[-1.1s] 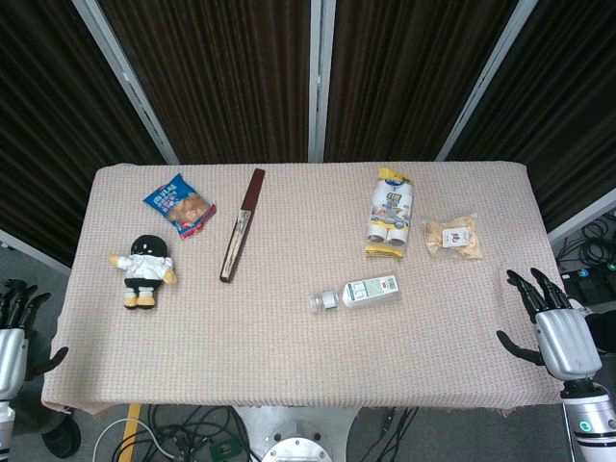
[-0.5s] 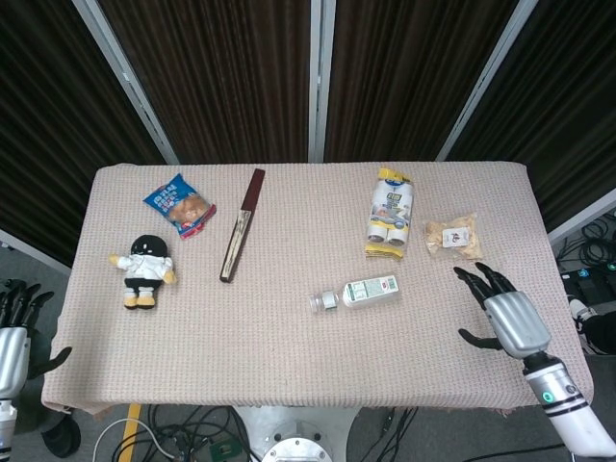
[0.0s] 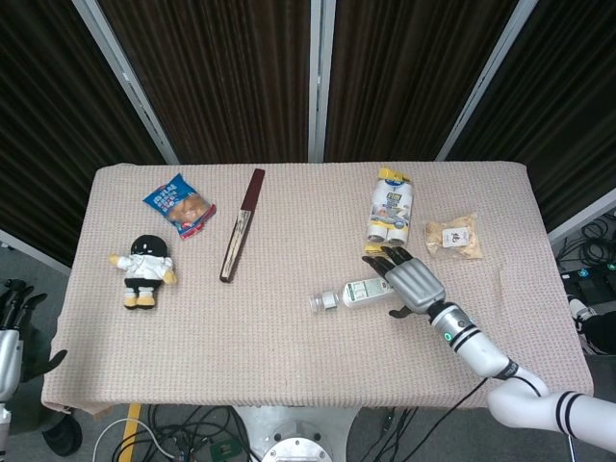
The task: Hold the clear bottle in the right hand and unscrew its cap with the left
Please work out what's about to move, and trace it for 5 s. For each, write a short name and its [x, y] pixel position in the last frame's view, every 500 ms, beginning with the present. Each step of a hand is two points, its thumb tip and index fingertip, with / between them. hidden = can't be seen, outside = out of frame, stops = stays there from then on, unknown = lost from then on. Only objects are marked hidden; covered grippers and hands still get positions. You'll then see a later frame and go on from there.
clear plastic bottle: [357, 294] [356, 293] [349, 293] [323, 299] [295, 304] [290, 305] [287, 308] stops
white bottle cap: [315, 303] [313, 302] [307, 296] [281, 294] [252, 298] [247, 300] [244, 303] stops
left robot hand: [65, 351]/[46, 295] [67, 350]/[47, 293] [79, 343]/[63, 285] [161, 319]/[162, 258] [218, 315]/[226, 254] [231, 314]/[239, 252] [239, 318]/[244, 254] [238, 317]/[244, 254] [239, 319]/[245, 253] [237, 321]/[243, 255] [233, 320]/[246, 284]
right robot hand: [390, 313]/[363, 258] [371, 308]/[350, 270] [361, 306]/[350, 276] [333, 320]/[327, 284] [307, 324]/[300, 287] [303, 324]/[294, 288] stops

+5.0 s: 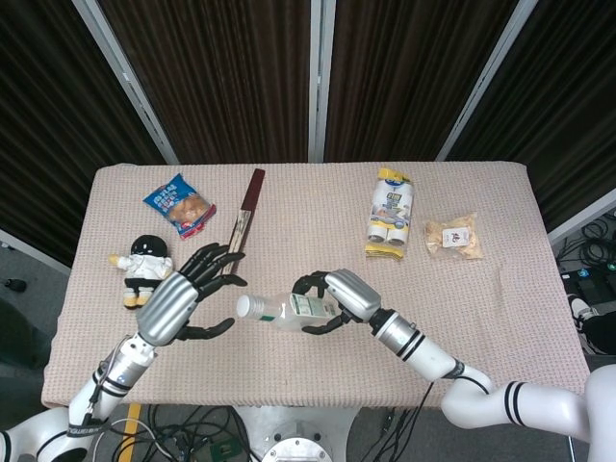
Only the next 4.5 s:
clear plastic bottle: [288, 311] [288, 311] [288, 310] [288, 310] [288, 310] [288, 309] [306, 304] [333, 295] [340, 296] [334, 302]
white bottle cap: [244, 306] [244, 306] [244, 306] [244, 306] [243, 305] [240, 304] [218, 293] [197, 293] [208, 315] [219, 333]
left robot hand: [233, 320]/[246, 284] [236, 320]/[251, 289] [238, 320]/[252, 294] [239, 320]/[251, 295] [239, 319]/[250, 295] [237, 316]/[248, 294] [214, 306]/[223, 283] [194, 305]/[204, 282] [191, 312]/[201, 279] [181, 310]/[192, 259]
right robot hand: [302, 329]/[294, 293] [302, 329]/[293, 293] [301, 329]/[292, 293] [301, 328]/[292, 293] [301, 328]/[292, 292] [302, 327]/[293, 291] [319, 323]/[310, 288] [347, 311]/[336, 279] [353, 309]/[337, 271] [347, 314]/[322, 264]

